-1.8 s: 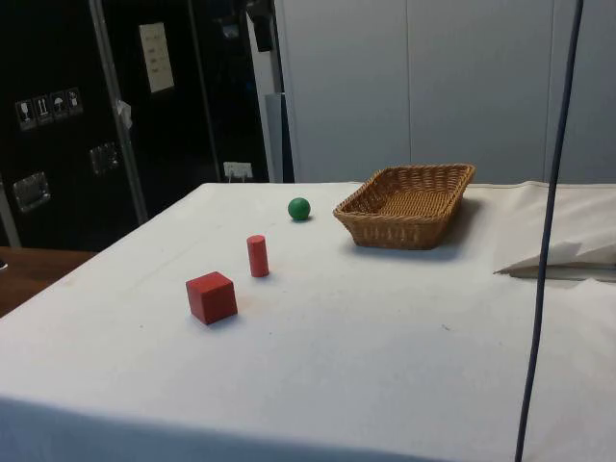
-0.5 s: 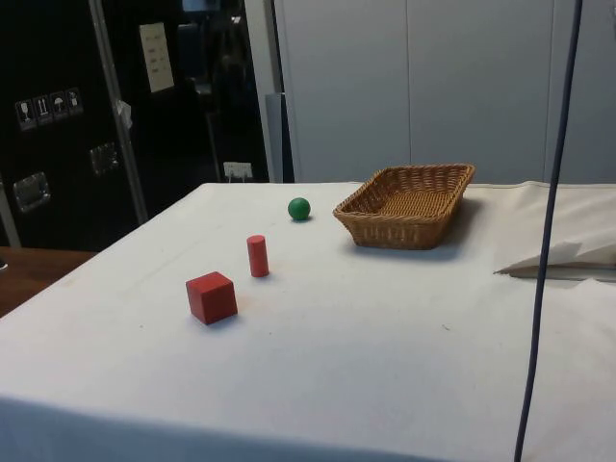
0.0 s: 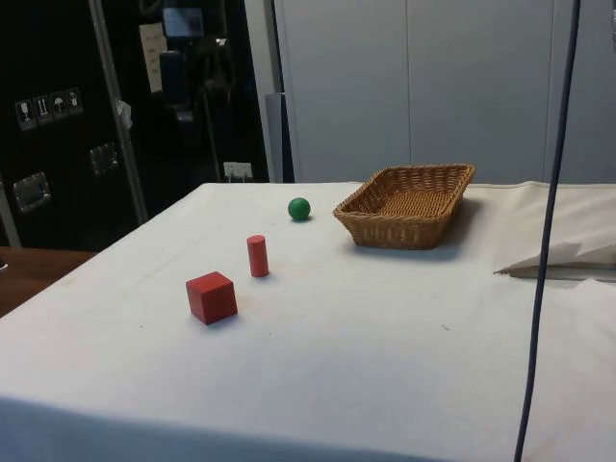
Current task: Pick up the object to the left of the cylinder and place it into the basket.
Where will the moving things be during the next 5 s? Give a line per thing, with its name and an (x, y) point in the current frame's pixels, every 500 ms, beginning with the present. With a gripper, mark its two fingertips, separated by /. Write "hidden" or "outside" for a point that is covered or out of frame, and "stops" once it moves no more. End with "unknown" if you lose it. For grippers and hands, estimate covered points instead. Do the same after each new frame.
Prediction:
black robot gripper: (191, 139)/(224, 123) (185, 172)/(218, 152) (184, 195)/(218, 174) (175, 222)/(210, 197) (173, 249)/(209, 221) (174, 276)/(211, 245) (180, 298)/(218, 267) (184, 311)/(219, 274) (188, 316)/(220, 274) (180, 305)/(218, 271) (190, 306)/(227, 274)

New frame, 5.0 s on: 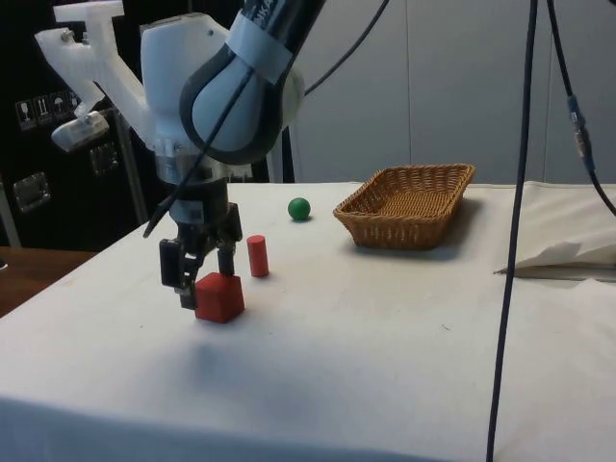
red cube: (218, 297) (218, 297) (209, 302) (208, 280) (213, 255) (228, 234) (249, 215) (265, 202) (280, 192) (298, 181) (317, 174)
black robot gripper: (190, 306)/(227, 274) (191, 313)/(229, 281) (200, 313)/(221, 290) (199, 289)/(221, 266) (205, 265)/(226, 243) (221, 242)/(239, 223) (242, 221)/(259, 203) (259, 207)/(275, 191) (274, 197)/(289, 181) (292, 186)/(306, 171) (312, 179)/(325, 165)

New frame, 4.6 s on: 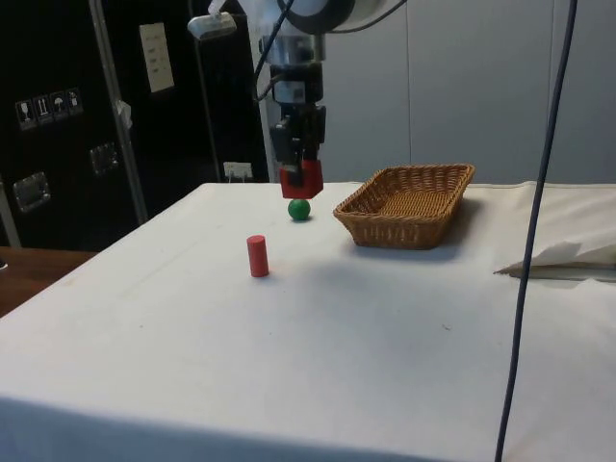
red cube: (301, 179) (321, 173) (341, 167) (358, 165) (373, 166) (387, 169) (395, 183) (399, 194) (399, 199) stops
black robot gripper: (295, 184)/(310, 169) (316, 178)/(328, 164) (336, 172)/(347, 158) (354, 169)/(363, 156) (370, 169)/(377, 157) (385, 173)/(391, 160) (393, 188)/(398, 173) (397, 197)/(402, 182) (398, 201)/(404, 185) (396, 201)/(407, 181) (385, 191)/(397, 173)

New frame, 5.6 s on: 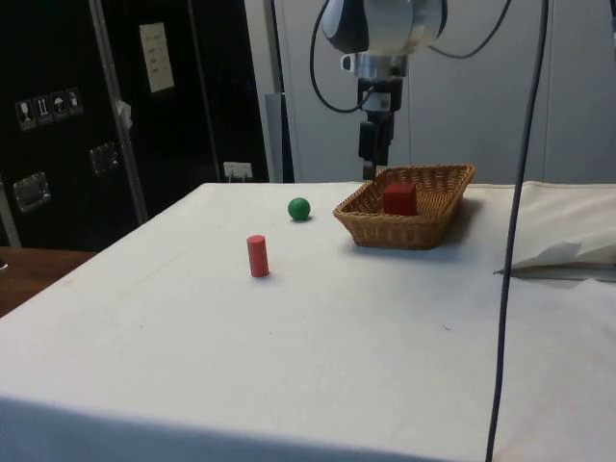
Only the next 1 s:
black robot gripper: (369, 179)/(382, 164) (351, 170)/(364, 156) (338, 167)/(349, 152)

